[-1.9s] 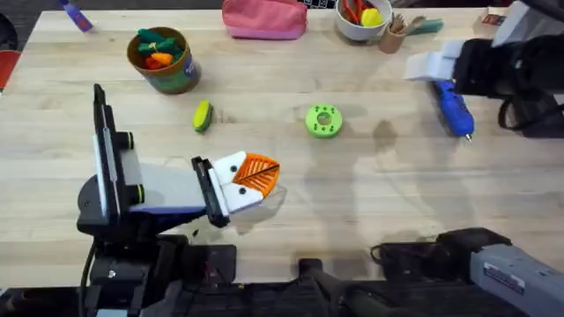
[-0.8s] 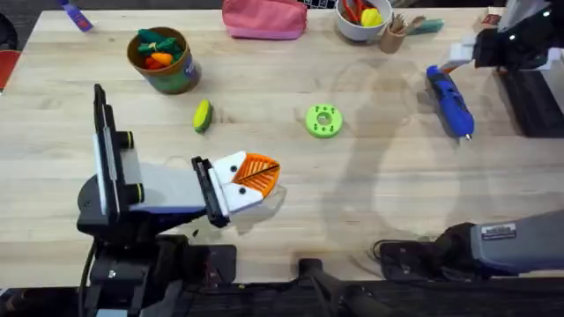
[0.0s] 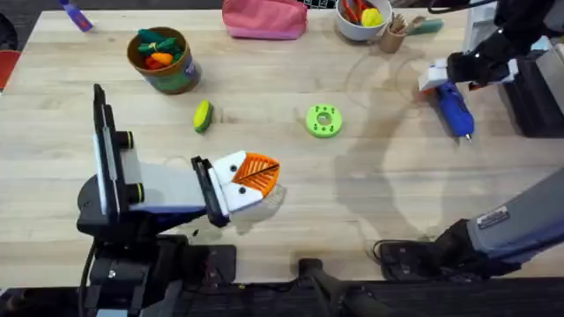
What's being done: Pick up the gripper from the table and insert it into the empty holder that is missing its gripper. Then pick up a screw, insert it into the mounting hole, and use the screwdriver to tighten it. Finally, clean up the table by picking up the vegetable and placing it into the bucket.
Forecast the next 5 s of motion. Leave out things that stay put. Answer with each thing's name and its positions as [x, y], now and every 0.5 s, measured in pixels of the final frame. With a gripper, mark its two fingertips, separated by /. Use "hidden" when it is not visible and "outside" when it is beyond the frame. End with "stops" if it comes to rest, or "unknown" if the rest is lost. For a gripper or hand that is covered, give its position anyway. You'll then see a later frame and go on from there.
blue electric screwdriver: [450, 102] [450, 102] [449, 100] [477, 55] [442, 36] [407, 17] [333, 27] [275, 51] [237, 63] [200, 78] [186, 88]
right gripper: [424, 92]/[471, 88] [428, 95]/[460, 91] [435, 91]/[459, 91] [464, 41]/[490, 41] outside outside [281, 0]/[298, 0] [255, 8]/[274, 0] [215, 37]/[233, 10] [184, 81]/[201, 36] [173, 102]/[190, 52]

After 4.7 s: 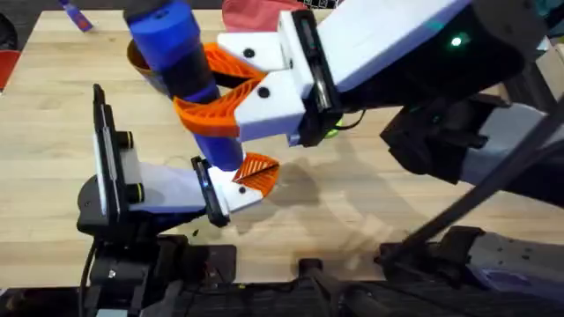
blue electric screwdriver: [187, 86] [186, 89] [185, 91] [192, 79] [195, 72] [190, 83] [189, 85] [189, 87] [186, 87] [182, 61] [296, 41]
right gripper: [174, 100]/[191, 49] [172, 103]/[188, 54] [171, 105]/[186, 59] [178, 95]/[193, 46] [182, 88]/[198, 35] [178, 98]/[193, 46] [177, 100]/[191, 49] [177, 102]/[190, 53] [175, 102]/[188, 52] [151, 52]/[176, 10] [263, 19]/[286, 0]

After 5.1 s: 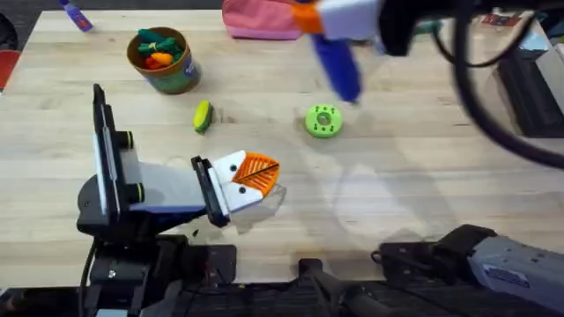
blue electric screwdriver: [324, 37] [373, 73] [411, 101] stops
yellow and green toy corn: [203, 116] [203, 116] [203, 116] [203, 116] [203, 116] [203, 116] [203, 116] [203, 116] [203, 116] [203, 116] [197, 104]
left gripper: [279, 162]/[279, 166] [279, 162]/[279, 166] [277, 160]/[280, 169] [271, 148]/[286, 179] [257, 133]/[284, 180] [210, 109]/[256, 142] [164, 84]/[228, 104] [160, 94]/[214, 106] [180, 110]/[221, 114] [188, 116]/[224, 122] [189, 102]/[206, 107]
right gripper: [293, 13]/[314, 0] [344, 68]/[359, 52] [384, 110]/[396, 92] [381, 104]/[401, 80] [378, 96]/[406, 69] [375, 81]/[406, 59] [371, 66]/[407, 50] [369, 76]/[407, 55] stops

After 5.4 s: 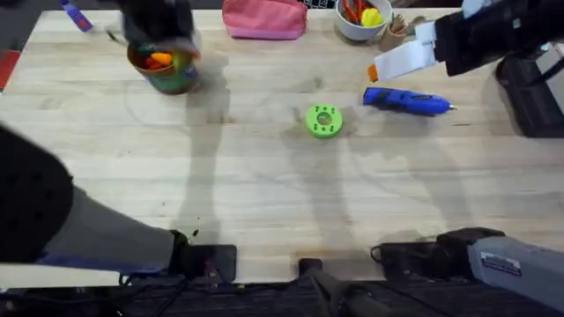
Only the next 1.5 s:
yellow and green toy corn: [181, 56] [131, 16] [134, 32] [136, 49]
left gripper: [171, 53]/[191, 56] [120, 8]/[143, 13] [117, 22]/[153, 23] [115, 36]/[163, 32]

